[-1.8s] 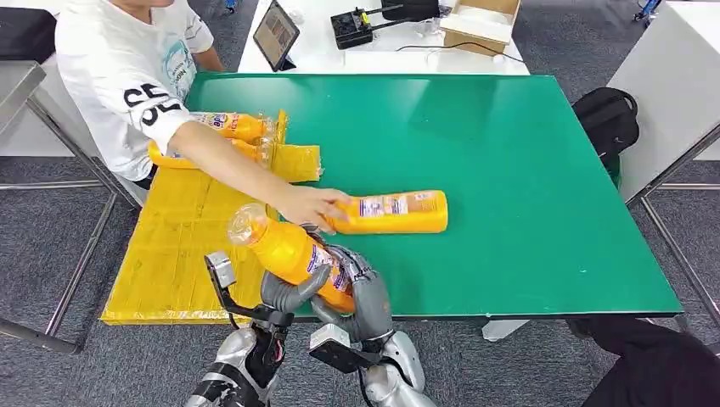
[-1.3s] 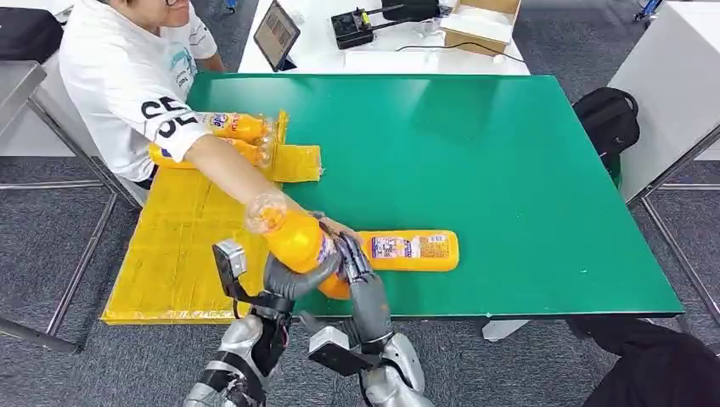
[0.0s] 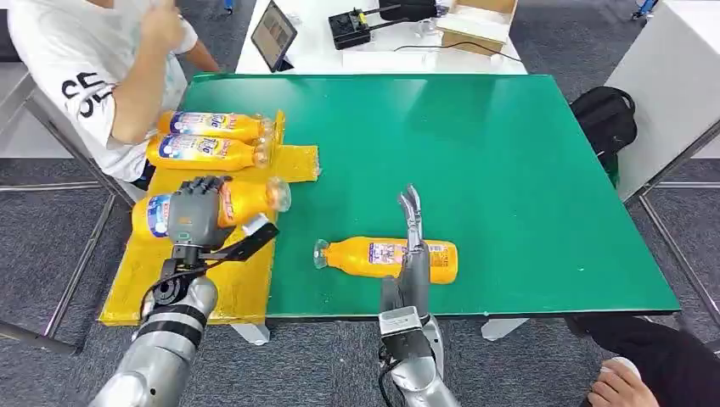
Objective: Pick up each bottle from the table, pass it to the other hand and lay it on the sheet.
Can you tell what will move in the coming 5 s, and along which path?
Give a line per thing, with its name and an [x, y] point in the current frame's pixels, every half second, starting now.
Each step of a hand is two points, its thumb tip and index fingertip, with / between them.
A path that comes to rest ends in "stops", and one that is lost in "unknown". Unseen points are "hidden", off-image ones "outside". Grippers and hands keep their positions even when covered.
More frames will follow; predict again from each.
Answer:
orange detergent bottle: [208, 209] [213, 230] [215, 229] [217, 222] [217, 222] [219, 225] [222, 230] [214, 218] [201, 181] stops
left robot hand: [228, 228]/[224, 178] [239, 244]/[234, 206] [240, 243]/[234, 203] [240, 233]/[230, 192] [242, 224]/[233, 188] [243, 214]/[234, 184] [233, 197]/[208, 168] [212, 179]/[146, 147] [225, 205]/[152, 169] [235, 227]/[167, 190] [247, 229]/[184, 188]
right robot hand: [387, 278]/[403, 197] [389, 273]/[403, 192] [385, 271]/[395, 194] [379, 272]/[389, 196] [378, 271]/[386, 198] [378, 269]/[385, 199] [380, 266]/[388, 201] [365, 269]/[377, 205] [358, 265]/[382, 205] [382, 269]/[396, 214] [385, 262]/[395, 214]
human hand (white-shirted person's right hand) on the left: [173, 8]/[165, 2] [163, 102]/[164, 111] [159, 124]/[163, 135] outside outside outside [132, 99]/[148, 105] [169, 191]/[159, 219] [155, 144]/[151, 175] outside outside
black-clothed person's hand: [605, 362]/[599, 374] [595, 355]/[593, 371] [599, 352]/[599, 371] [621, 352]/[615, 373] [659, 350]/[643, 376] [693, 357]/[667, 381] [702, 364]/[673, 386] outside outside outside [686, 386]/[679, 405]

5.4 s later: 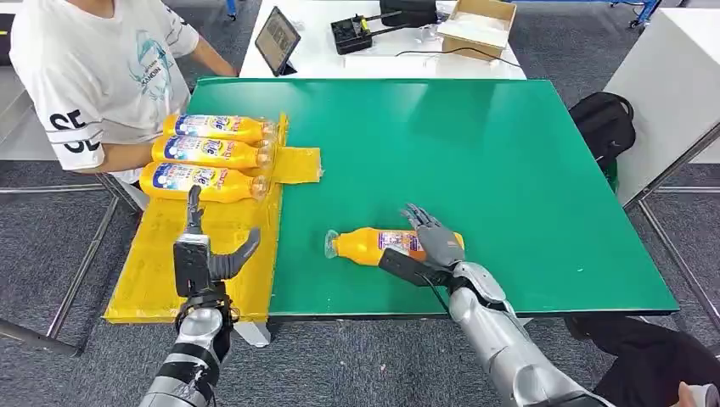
orange detergent bottle: [397, 247] [401, 245] [409, 232] [405, 228] [393, 227] [392, 201] [412, 194] [372, 222] [330, 243] [308, 249] [305, 250]
left robot hand: [255, 229]/[196, 187] [259, 228]/[201, 186] [269, 228]/[213, 184] [275, 227]/[221, 185] [279, 230]/[225, 188] [292, 237]/[243, 192] [319, 245]/[280, 192] [329, 256]/[297, 202] [336, 263]/[316, 197] [333, 264]/[319, 192] [329, 263]/[315, 205]
right robot hand: [388, 255]/[402, 211] [391, 251]/[404, 210] [410, 247]/[421, 213] [415, 248]/[420, 214] [411, 251]/[411, 216] [400, 241]/[421, 194] [412, 240]/[448, 190] [379, 267]/[410, 215] [343, 289]/[368, 235] [322, 296]/[344, 242] [317, 297]/[336, 242]
black-clothed person's hand: [683, 383]/[675, 405] [682, 382]/[673, 404] [684, 381]/[679, 403] [692, 380]/[688, 402] [700, 381]/[695, 403] outside outside outside outside outside outside

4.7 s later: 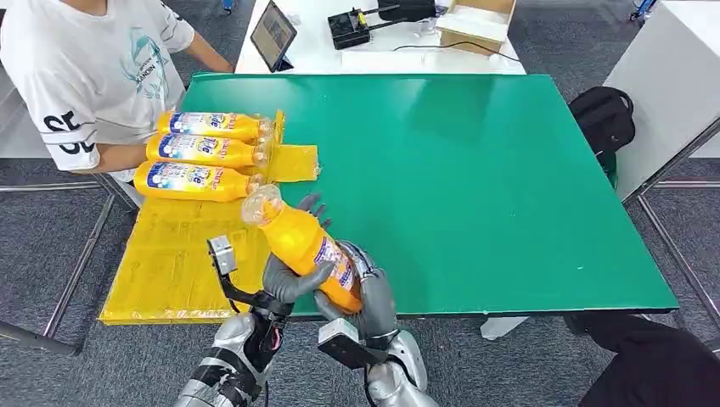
orange detergent bottle: [306, 250] [305, 251] [308, 248] [298, 233] [217, 197] [205, 201] [203, 221] [207, 239] [204, 240] [206, 234] [210, 234]
left robot hand: [331, 264]/[316, 196] [328, 262]/[314, 211] [334, 256]/[322, 209] [326, 239]/[270, 218] [248, 200]/[189, 180] [230, 215]/[204, 173] [230, 238]/[225, 192] [240, 252]/[239, 215] [234, 251]/[231, 211] [233, 235]/[221, 198] [228, 217]/[209, 194]
right robot hand: [318, 297]/[340, 243] [316, 297]/[334, 242] [309, 311]/[344, 242] [302, 311]/[330, 236] [345, 290]/[354, 209] [378, 282]/[396, 199] [391, 277]/[412, 195] [386, 276]/[401, 195] [377, 277]/[389, 199] [372, 276]/[382, 201] [380, 268]/[393, 198]
black-clothed person's hand: outside outside outside outside outside [649, 382]/[639, 394] [603, 370]/[595, 384] [581, 366]/[577, 381] [578, 365]/[577, 383] [598, 362]/[593, 382] [636, 351]/[623, 378]

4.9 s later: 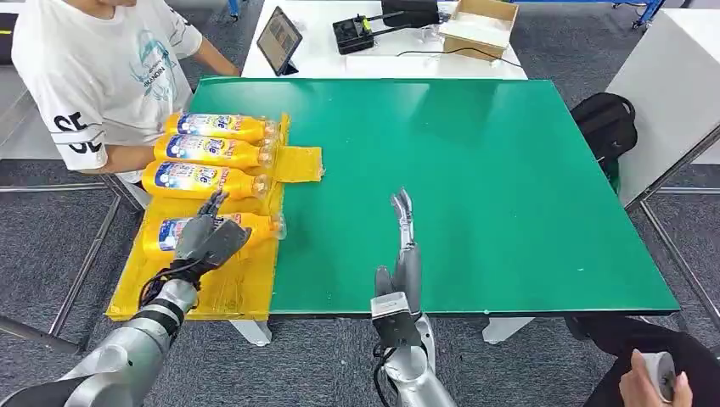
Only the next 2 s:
left robot hand: [237, 224]/[225, 193] [189, 190]/[144, 198] [191, 188]/[116, 164] [229, 243]/[152, 213] [250, 271]/[182, 233]
right robot hand: [380, 268]/[394, 198] [378, 268]/[392, 200] [375, 274]/[401, 204] [375, 292]/[442, 233] [391, 305]/[468, 260]
human hand (white-shirted person's right hand) on the left: outside [161, 76]/[173, 87] [235, 22]/[254, 30] [279, 46]/[292, 52] [278, 48]/[290, 54]

